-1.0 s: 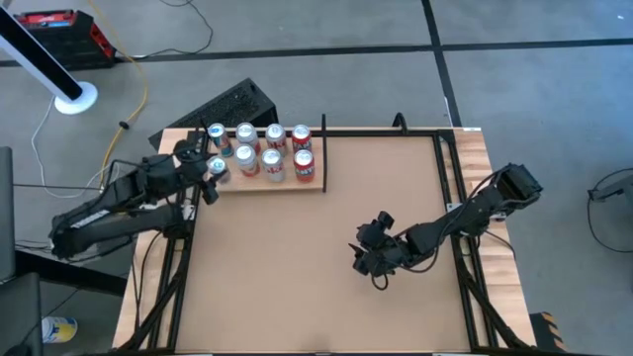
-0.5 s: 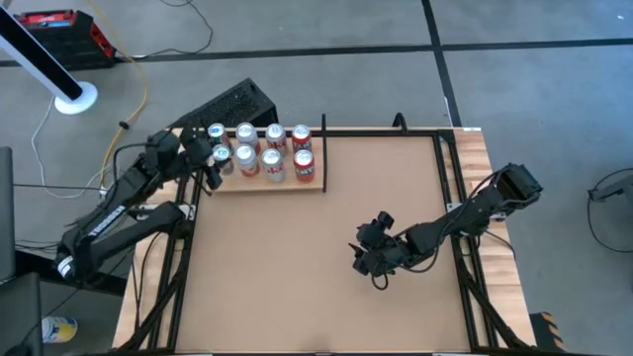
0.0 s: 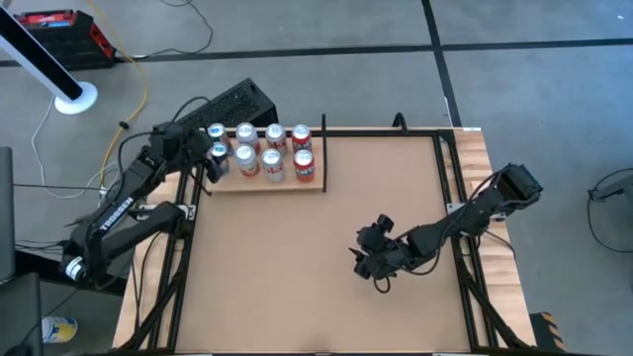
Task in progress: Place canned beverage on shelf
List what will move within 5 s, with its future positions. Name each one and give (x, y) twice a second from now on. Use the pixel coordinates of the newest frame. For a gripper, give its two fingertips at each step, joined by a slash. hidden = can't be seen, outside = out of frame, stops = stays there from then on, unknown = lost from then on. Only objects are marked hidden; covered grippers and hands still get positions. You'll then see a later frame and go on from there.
robot's left gripper: (219, 141)/(228, 153) (221, 141)/(229, 152) (220, 140)/(229, 152) (216, 139)/(226, 152) (217, 139)/(227, 151) (216, 142)/(226, 156) (221, 127)/(227, 134) (231, 134)/(231, 134) (231, 136)/(231, 136) (225, 143)/(225, 143) (220, 144)/(220, 144)

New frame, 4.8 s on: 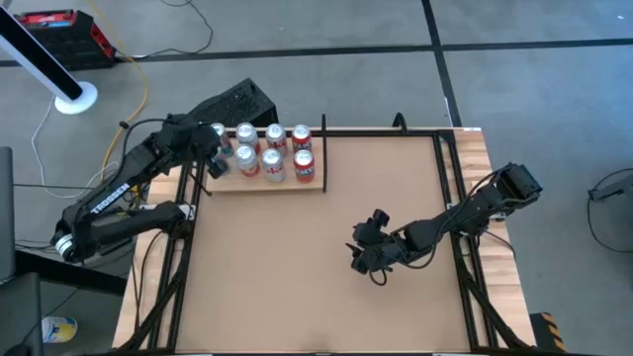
robot's left gripper: (221, 143)/(221, 143) (235, 156)/(235, 156) (231, 181)/(231, 182) (241, 197)/(241, 197) (250, 202)/(250, 202) stops
robot's right gripper: (346, 243)/(353, 227) (342, 243)/(350, 227) (318, 231)/(323, 213) (346, 213)/(346, 212) (357, 204)/(357, 204) (374, 199)/(374, 199) (385, 198)/(385, 197) (395, 187)/(396, 186) stops

